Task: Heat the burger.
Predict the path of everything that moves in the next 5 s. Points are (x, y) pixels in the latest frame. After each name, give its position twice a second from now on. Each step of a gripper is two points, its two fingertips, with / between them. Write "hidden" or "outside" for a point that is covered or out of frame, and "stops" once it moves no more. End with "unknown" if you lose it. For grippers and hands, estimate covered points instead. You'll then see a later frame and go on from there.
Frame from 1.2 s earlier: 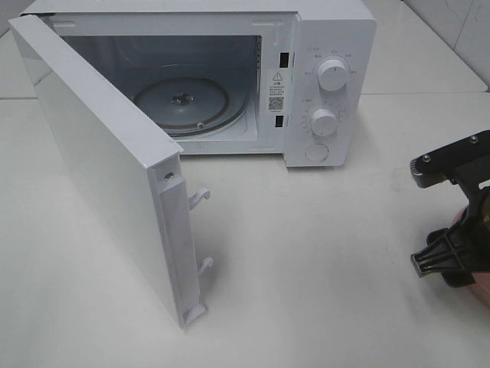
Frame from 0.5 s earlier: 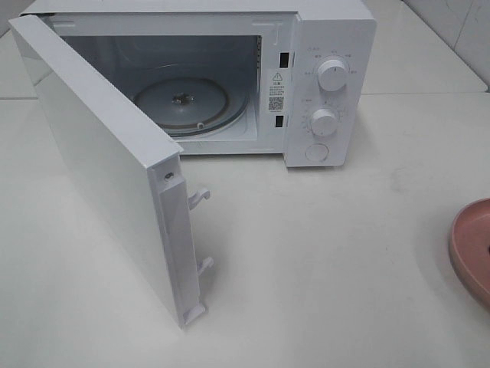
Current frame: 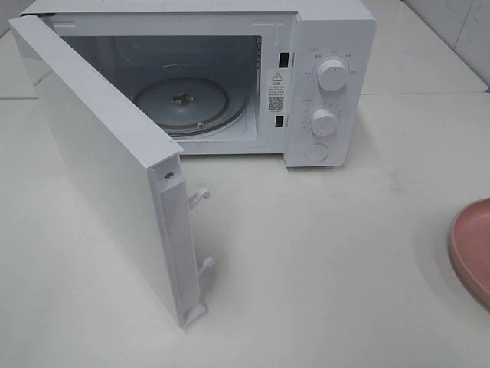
white microwave door: (106, 159) (106, 159) (106, 159) (106, 159) (106, 159) (106, 159) (106, 159) (106, 159) (117, 151) (154, 120) (163, 97)
left gripper: outside outside outside outside outside outside outside outside (68, 126)/(76, 167) (134, 115)/(148, 149) (188, 93)/(212, 118)

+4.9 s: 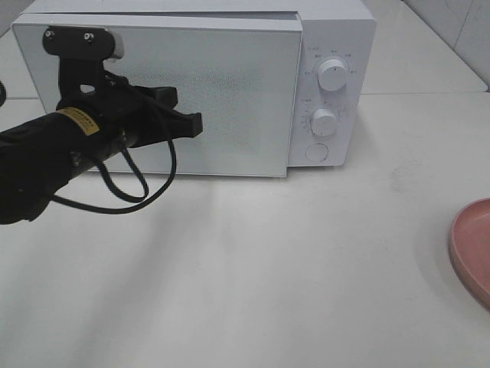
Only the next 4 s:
left gripper: (175, 97)/(199, 123) (220, 85)/(247, 104) (232, 94)/(261, 116) (243, 103)/(276, 127) outside outside outside outside outside

